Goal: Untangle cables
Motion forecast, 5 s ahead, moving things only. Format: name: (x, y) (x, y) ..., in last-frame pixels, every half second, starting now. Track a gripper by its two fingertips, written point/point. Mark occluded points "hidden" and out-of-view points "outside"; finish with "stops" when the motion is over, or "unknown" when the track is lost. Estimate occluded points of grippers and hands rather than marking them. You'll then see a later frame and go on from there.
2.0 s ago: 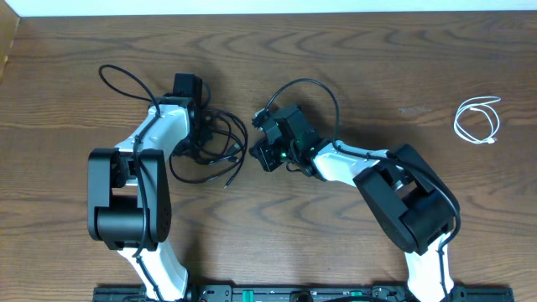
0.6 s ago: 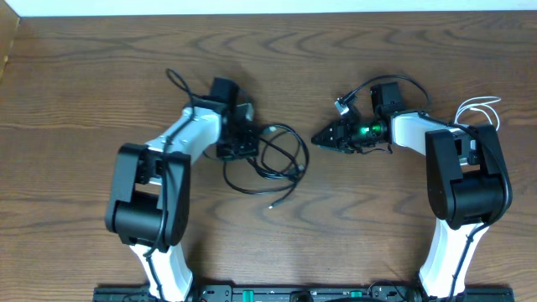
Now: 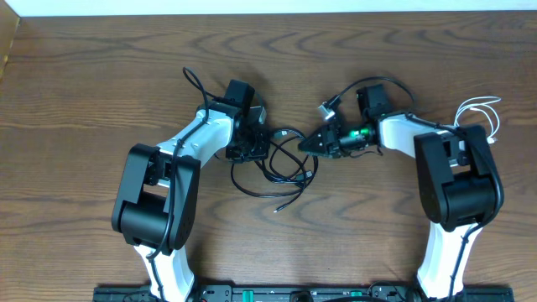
robot's left gripper: (263, 156)/(267, 156) (263, 156)/(267, 156) (263, 156)/(267, 156) (267, 157)/(272, 157) (266, 161)/(278, 159) (264, 164)/(275, 163) (264, 162)/(275, 161) (264, 162)/(275, 161) (261, 160)/(271, 159) (258, 162)/(270, 162) (237, 161)/(255, 157)
robot's right gripper: (298, 148)/(303, 151) (278, 166)/(282, 167) (277, 168)/(285, 169) (279, 153)/(284, 154) (300, 141)/(309, 143) (304, 149)/(316, 151) (288, 167)/(297, 167) (288, 159)/(300, 164) (289, 161)/(297, 166) (295, 164)/(295, 164) (306, 154)/(306, 154)

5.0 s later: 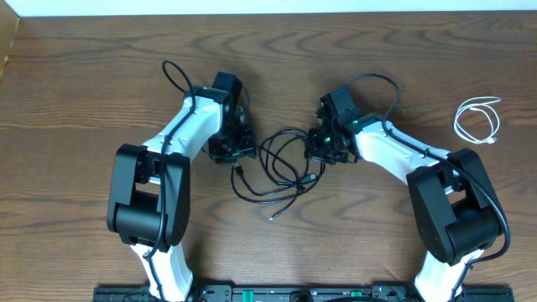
thick black cable: (279, 170) (276, 170) (276, 170) (275, 170) (275, 170) (277, 166) (270, 167) (263, 170) (263, 170) (263, 171) (254, 159)
thin black cable: (290, 168) (289, 169) (289, 169) (288, 169) (289, 168) (291, 165) (282, 166) (275, 170) (274, 170) (274, 170) (269, 156)
robot's left gripper: (237, 161)/(255, 157) (252, 151)/(269, 147) (264, 159)/(282, 157) (267, 161)/(280, 159) (268, 161)/(280, 159) (265, 164)/(281, 163) (257, 157)/(274, 156) (258, 153)/(275, 151) (260, 152)/(277, 151) (259, 155)/(276, 153) (235, 142)/(265, 135)
robot's right gripper: (306, 154)/(306, 154) (308, 148)/(310, 148) (297, 161)/(308, 164) (294, 169)/(302, 172) (293, 164)/(293, 164) (300, 149)/(300, 149) (299, 160)/(299, 160) (282, 165)/(282, 165) (276, 167)/(278, 167) (275, 166)/(275, 166) (274, 144)/(274, 144)

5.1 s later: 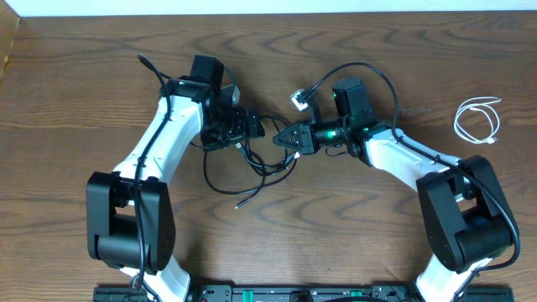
robot's left gripper: (230, 143)/(264, 134) (230, 143)/(264, 134) (230, 143)/(264, 134) (230, 143)/(264, 134) (230, 143)/(264, 134) (230, 143)/(264, 134) (230, 143)/(264, 134) (230, 143)/(264, 134) (230, 135)/(264, 127) (244, 135)/(245, 134) (241, 142)/(244, 141)

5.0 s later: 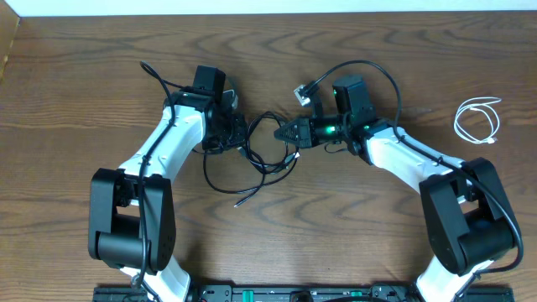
thick black cable: (253, 154) (258, 146) (264, 140) (272, 136) (279, 132) (282, 131) (282, 135) (287, 138) (286, 138) (285, 138) (274, 139)
thin black cable: (268, 149) (273, 136) (279, 127) (286, 120) (292, 113) (295, 112) (297, 120) (303, 125) (301, 125) (296, 128) (285, 129)
robot's left gripper: (241, 142)/(244, 141) (235, 142)/(239, 141) (232, 148)/(235, 147) (232, 151)/(235, 149) (229, 151)/(233, 150) (227, 151)/(231, 149) (223, 150)/(230, 148) (224, 150)/(234, 147) (242, 143)/(251, 139) (254, 139)/(265, 135) (254, 141)/(266, 136)
robot's right gripper: (276, 133)/(276, 133) (276, 117)/(276, 117) (278, 109)/(278, 109) (274, 97)/(274, 97) (287, 81)/(287, 81) (293, 82)/(293, 82) (298, 98)/(298, 98) (311, 96)/(311, 96) (309, 95)/(309, 95) (289, 103)/(289, 103) (272, 105)/(272, 105)

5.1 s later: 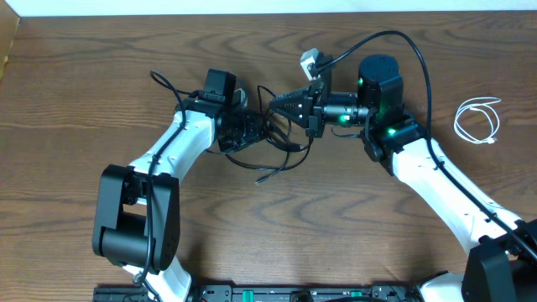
thick black cable: (272, 139) (274, 139) (275, 140) (276, 140) (276, 140) (274, 140) (267, 141) (261, 142) (255, 143) (245, 146) (241, 146)
thin black cable: (282, 129) (284, 128) (294, 119) (301, 112) (301, 113) (309, 107) (336, 91) (336, 103) (336, 116) (349, 125) (335, 129)
robot's left gripper: (255, 140)/(268, 134) (261, 140)/(274, 134) (248, 152)/(253, 149) (245, 148)/(261, 140) (254, 149)/(272, 140) (267, 144)/(268, 143) (248, 149)/(250, 148) (238, 148)/(239, 147) (232, 149)/(233, 149) (216, 150)/(217, 149) (214, 150)/(216, 149)
robot's right gripper: (271, 105)/(271, 105) (269, 104)/(269, 104) (288, 92)/(288, 92) (325, 79)/(325, 79) (325, 81)/(325, 81) (340, 76)/(340, 76) (382, 61)/(382, 61) (381, 76)/(381, 76) (387, 103)/(387, 103) (428, 122)/(428, 122) (398, 126)/(409, 129)

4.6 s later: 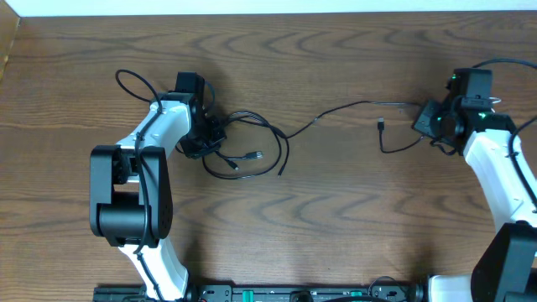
thin black cable: (352, 127) (331, 130) (313, 125) (305, 123) (305, 123) (305, 123) (305, 123) (305, 123) (305, 123) (307, 121) (313, 110)
robot's left gripper: (215, 150)/(216, 149) (214, 150)/(216, 149) (213, 150)/(215, 149) (213, 150)/(214, 149) (213, 150)/(214, 149) (213, 150)/(214, 149) (213, 150)/(214, 149) (213, 149)/(215, 149) (217, 150)/(218, 149) (222, 152)/(226, 150) (222, 153)/(232, 148)
robot's right gripper: (424, 122)/(424, 122) (392, 124)/(413, 130) (354, 107)/(391, 115) (315, 121)/(351, 124) (289, 124)/(325, 123) (282, 127)/(319, 126) (272, 142)/(307, 140) (272, 137)/(301, 137) (276, 133)/(287, 134) (285, 131)/(285, 131) (277, 110)/(277, 110)

